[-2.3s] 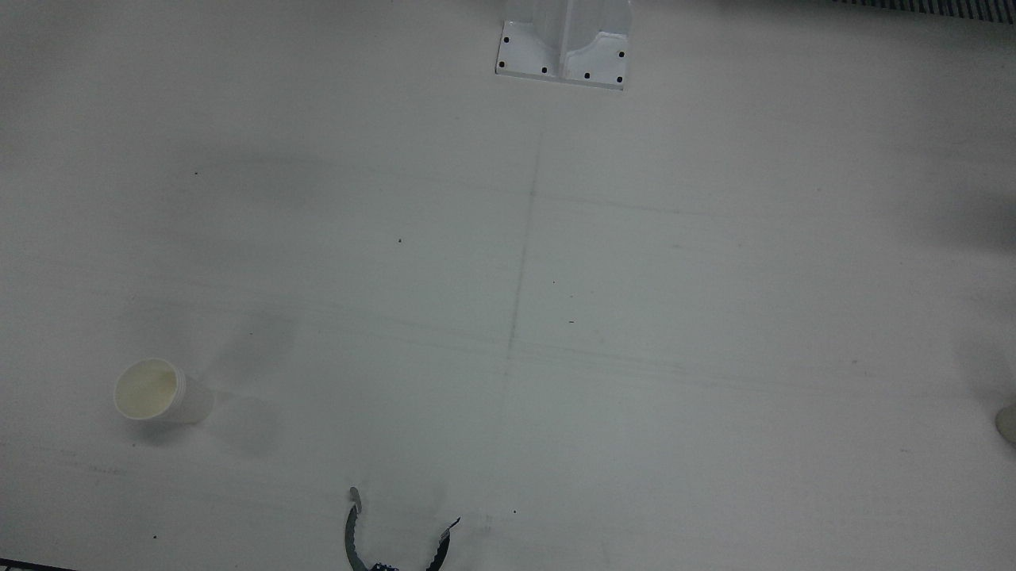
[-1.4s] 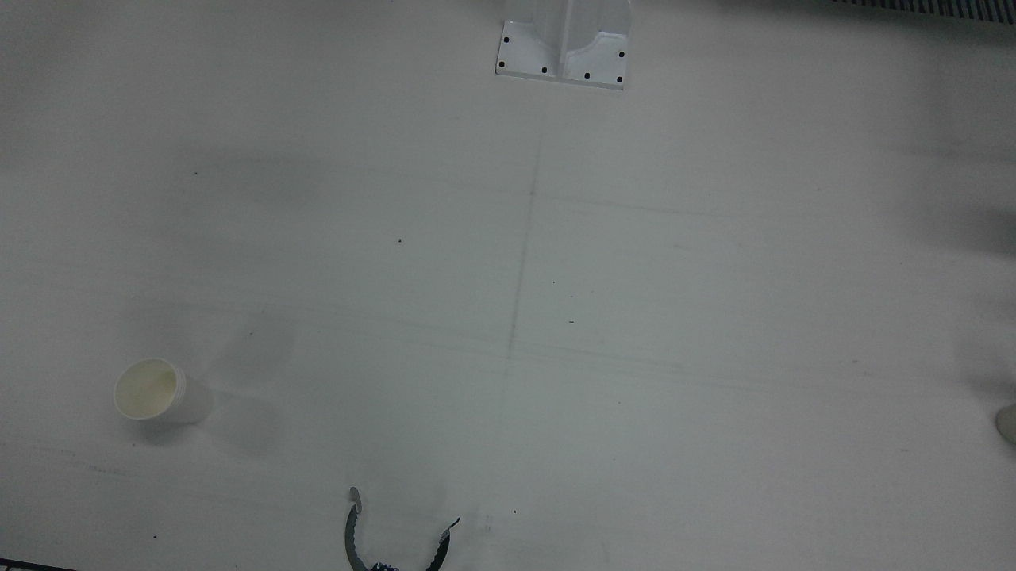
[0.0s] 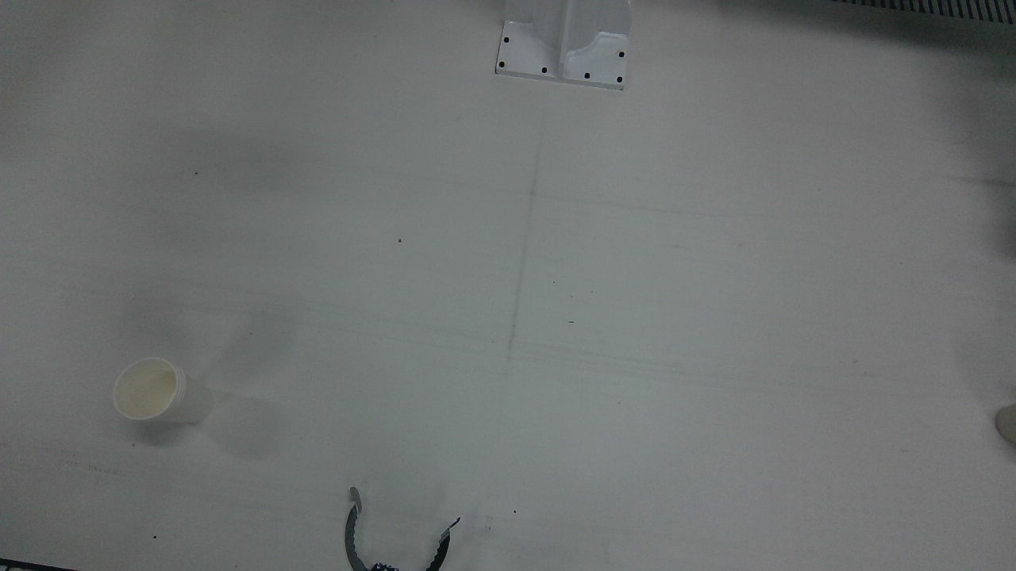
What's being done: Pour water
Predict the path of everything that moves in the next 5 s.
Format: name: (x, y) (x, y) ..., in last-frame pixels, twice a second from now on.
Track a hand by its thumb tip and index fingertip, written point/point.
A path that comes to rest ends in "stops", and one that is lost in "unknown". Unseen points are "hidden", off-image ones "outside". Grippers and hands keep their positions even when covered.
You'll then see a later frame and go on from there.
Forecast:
beige cup: (1014, 427) (1014, 427) (1014, 427) (1014, 426) (1014, 424) (1014, 422) (1014, 422) (1014, 411) stops

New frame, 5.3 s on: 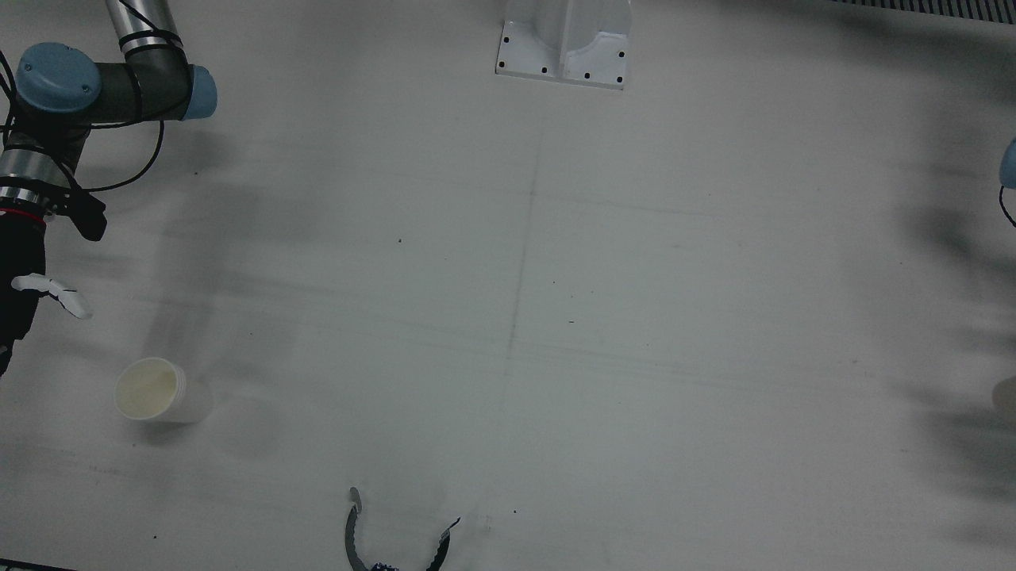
left robot hand: (89, 314)/(0, 404) (107, 323)/(22, 411) (126, 332)/(44, 418) (143, 341)/(63, 425) (158, 349)/(71, 432) (165, 354)/(83, 433) (168, 356)/(95, 429) (172, 360)/(108, 428) (189, 369)/(124, 439) (198, 375)/(134, 445) (187, 374)/(133, 438)

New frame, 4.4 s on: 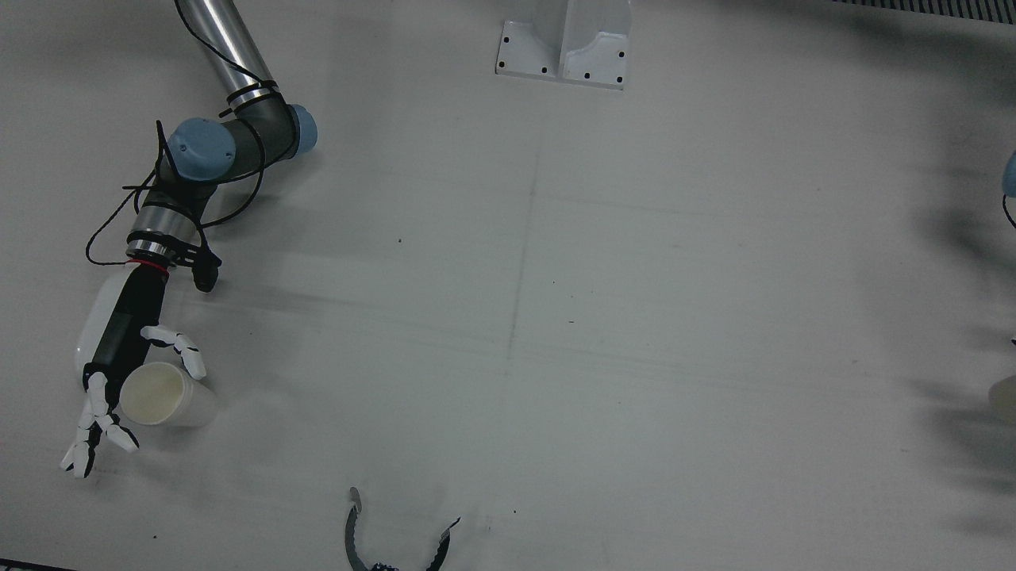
white paper cup: (167, 397) (166, 397) (165, 398) (162, 400) (168, 393) (173, 387) (178, 386) (178, 383) (155, 350) (171, 293) (283, 178)
beige cup: (1014, 401) (1014, 400) (1014, 400) (1014, 401) (1014, 401) (1014, 401) (1014, 400) (995, 393) (825, 350) (678, 302) (590, 245)
left robot hand: (202, 376)/(135, 447) (190, 374)/(133, 440) (182, 373)/(130, 436) (186, 374)/(121, 447) (198, 377)/(149, 436) (210, 380)/(177, 425) (219, 384)/(191, 419) (224, 384)/(197, 413) (216, 348)/(181, 389) (235, 290)/(199, 342) (323, 177)/(300, 234)
right robot hand: (1013, 338)/(1014, 414) (1013, 338)/(1014, 414) (1013, 338)/(1014, 414) (1013, 339)/(1014, 414) outside outside outside (983, 333)/(993, 407) (814, 297)/(801, 360) (677, 263)/(640, 310) (619, 234)/(551, 250)

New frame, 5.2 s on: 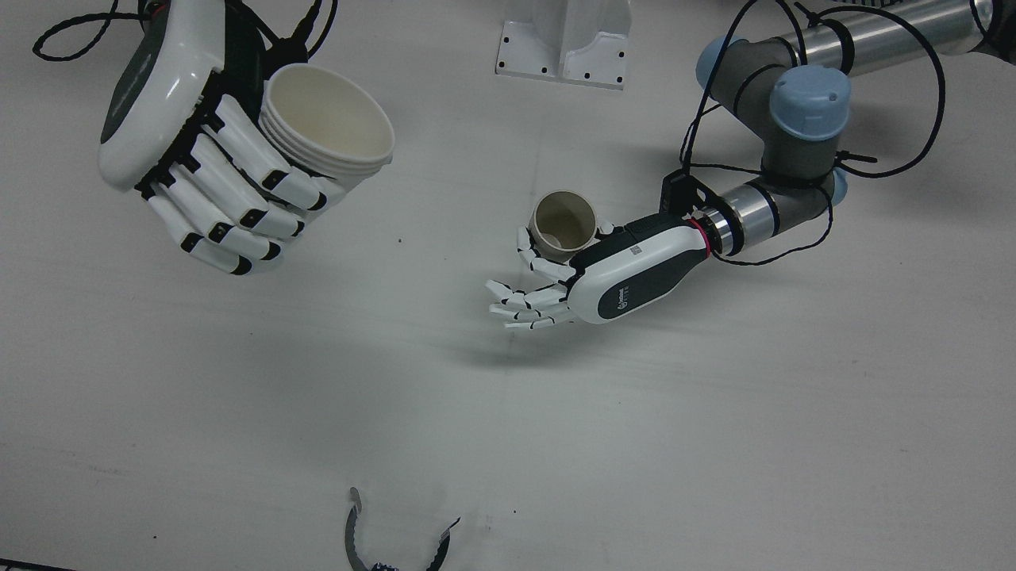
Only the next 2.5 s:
white paper cup: (319, 141) (407, 162) (476, 177) (458, 167) (248, 184) (38, 208)
beige cup: (562, 227) (550, 218) (542, 212) (557, 221) (676, 289) (794, 355)
left robot hand: (351, 141)/(332, 200) (430, 152)/(432, 217) (494, 158)/(512, 230) (475, 145)/(489, 222) (297, 181)/(268, 239) (119, 224)/(46, 260)
right robot hand: (600, 225)/(522, 232) (583, 218)/(511, 230) (571, 212)/(503, 229) (589, 211)/(514, 231) (680, 251)/(632, 300) (767, 293)/(751, 371)

